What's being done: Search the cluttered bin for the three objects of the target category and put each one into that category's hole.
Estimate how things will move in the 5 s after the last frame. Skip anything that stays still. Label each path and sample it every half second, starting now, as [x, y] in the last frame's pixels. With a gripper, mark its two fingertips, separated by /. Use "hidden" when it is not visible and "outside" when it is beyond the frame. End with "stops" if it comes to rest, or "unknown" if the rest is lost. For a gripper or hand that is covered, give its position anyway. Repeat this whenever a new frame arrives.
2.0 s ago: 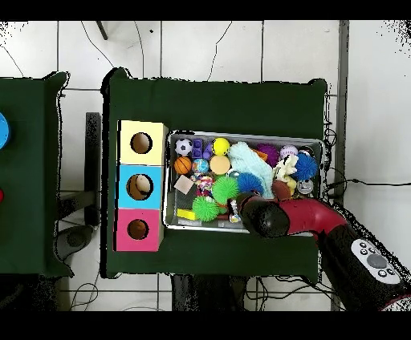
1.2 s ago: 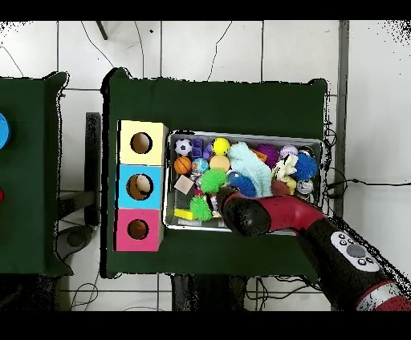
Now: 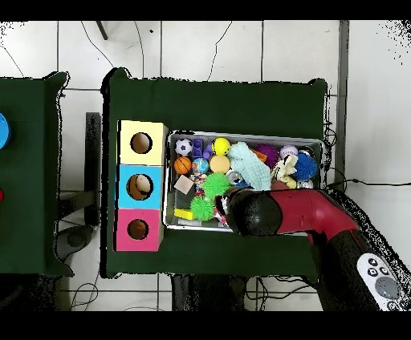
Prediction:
gripper: [225, 197]/[238, 192] [242, 187]/[255, 182] [278, 179]/[292, 175] [299, 169]/[312, 165] [289, 163]/[301, 158] [279, 167]/[290, 161] [279, 173]/[290, 167] [278, 175]/[289, 169] [269, 173]/[279, 167] [258, 173]/[268, 166] [264, 173]/[274, 166]

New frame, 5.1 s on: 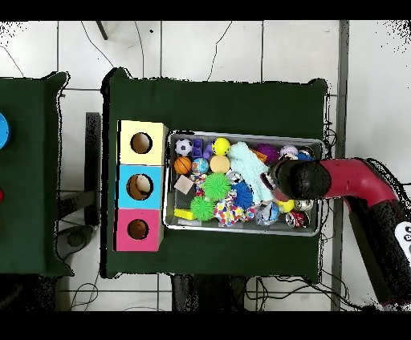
gripper: [266, 173]/[276, 166] [270, 177]/[280, 170] [275, 192]/[285, 185] [282, 197]/[292, 190] [280, 199]/[290, 192] [277, 193]/[286, 186] [270, 185]/[279, 178] [270, 186]/[280, 178] [267, 192]/[278, 185] [265, 189]/[276, 182] [275, 197]/[286, 189]

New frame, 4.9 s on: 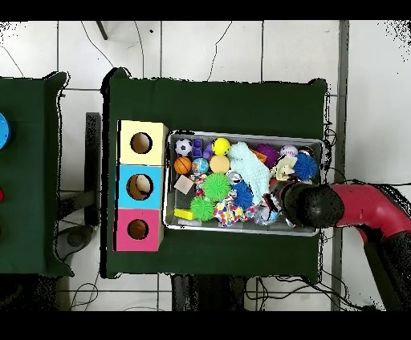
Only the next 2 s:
gripper: [271, 194]/[282, 186] [291, 210]/[301, 202] [295, 219]/[305, 212] [290, 217]/[299, 210] [293, 217]/[303, 211]

